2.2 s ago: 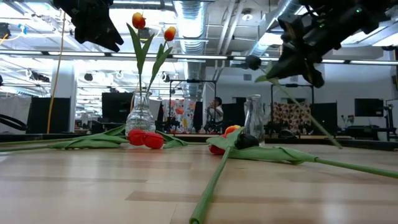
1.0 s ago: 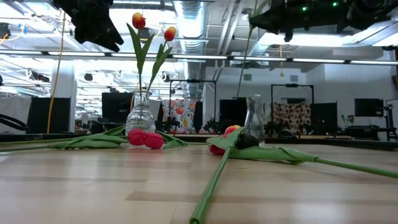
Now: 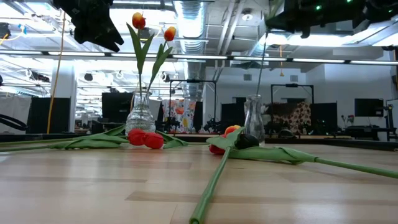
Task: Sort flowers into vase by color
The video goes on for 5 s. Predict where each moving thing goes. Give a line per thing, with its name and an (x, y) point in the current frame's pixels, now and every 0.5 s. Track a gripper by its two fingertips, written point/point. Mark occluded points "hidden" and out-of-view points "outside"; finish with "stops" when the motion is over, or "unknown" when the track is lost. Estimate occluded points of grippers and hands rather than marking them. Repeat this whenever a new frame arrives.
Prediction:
black tulip: (266, 39) (257, 57) (257, 60) (259, 67) (261, 74) (265, 78) stops
robot's left gripper: (119, 51)/(122, 44) (119, 51)/(122, 44) (119, 51)/(122, 44) (119, 51)/(122, 44) (119, 51)/(122, 44) (119, 51)/(122, 44) (119, 51)/(122, 44) (116, 52)/(119, 44) (95, 89)/(99, 83) (80, 124)/(83, 120) (68, 146)/(69, 148)
robot's right gripper: (266, 24)/(266, 25) (255, 44)/(256, 45) (254, 46)/(255, 47) (254, 46)/(255, 47) (253, 48)/(258, 52) (253, 54)/(260, 59) (266, 62)/(272, 65) (290, 71)/(294, 74) (301, 76)/(306, 79) (299, 69)/(301, 74) (302, 64)/(302, 70)

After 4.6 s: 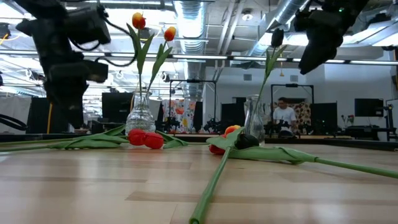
red tulip: (87, 138) (87, 135) (87, 133) (95, 119) (119, 82) (159, 25) (178, 9) stops
robot's left gripper: (77, 129)/(80, 127) (68, 148)/(69, 149) (78, 137)/(78, 137) (84, 124)/(84, 124) (114, 79)/(114, 78) (179, 11)/(179, 11) outside stops
robot's right gripper: (299, 68)/(302, 73) (302, 63)/(303, 70) (302, 59)/(301, 67) (298, 57)/(299, 66) (292, 42)/(292, 56) outside/(263, 17) outside outside outside outside outside

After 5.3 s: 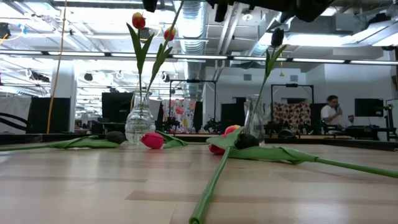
robot's left gripper: outside outside outside outside stops

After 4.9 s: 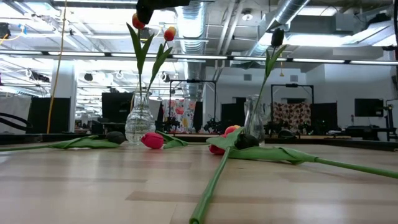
red tulip: hidden (366, 32) (339, 40) (331, 45) (329, 48) (329, 48) (330, 49) (328, 49) (327, 49) (326, 49) (330, 49)
yellow glass vase: hidden (367, 119) (324, 121) (319, 121) stops
robot's left gripper: (190, 1)/outside (189, 1)/outside (189, 1)/outside (189, 1)/outside (188, 4)/outside (177, 27)/(180, 16) (121, 81)/(124, 75) (82, 117)/(87, 117) (63, 140)/(69, 139) (60, 148)/(66, 147) (62, 148)/(68, 146)
robot's right gripper: outside (346, 18)/(346, 19) (323, 40)/(324, 41) (315, 50)/(319, 52) (328, 63)/(328, 65) (357, 59)/(350, 65) (359, 57)/(353, 65) (358, 5)/(348, 23) outside outside (359, 0)/(350, 19)

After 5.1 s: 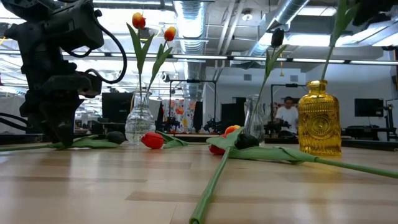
black tulip: (70, 144) (70, 144) (70, 144) (77, 141) (105, 115) (157, 59) (184, 26) (216, 6) (258, 12) (254, 16) (256, 24)
red tulip: (172, 141) (172, 141) (172, 141) (174, 141) (184, 142) (188, 142) stops
robot's left gripper: (62, 148)/(69, 146) (63, 148)/(69, 146) (64, 148)/(68, 146) (62, 148)/(63, 148) (119, 108)/(119, 108) (168, 50)/(168, 50) outside outside outside outside (255, 2)/(255, 2)
robot's right gripper: (365, 9)/(357, 26) outside outside outside/(362, 1) outside outside outside outside outside outside outside

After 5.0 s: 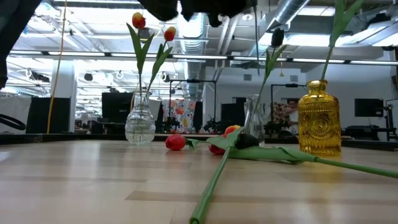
black tulip: (256, 24) (252, 35) (250, 38) (250, 40) (252, 50) (253, 56) (263, 80) (260, 85) stops
robot's left gripper: (255, 2)/(255, 2) (252, 20)/(252, 20) (249, 20)/(249, 20) (249, 25)/(249, 25) (252, 35)/(253, 35) (252, 41)/(255, 40) (252, 45)/(260, 42) (257, 18)/(265, 15) (253, 10)/(261, 6) (245, 37)/(252, 28) (219, 50)/(231, 34)

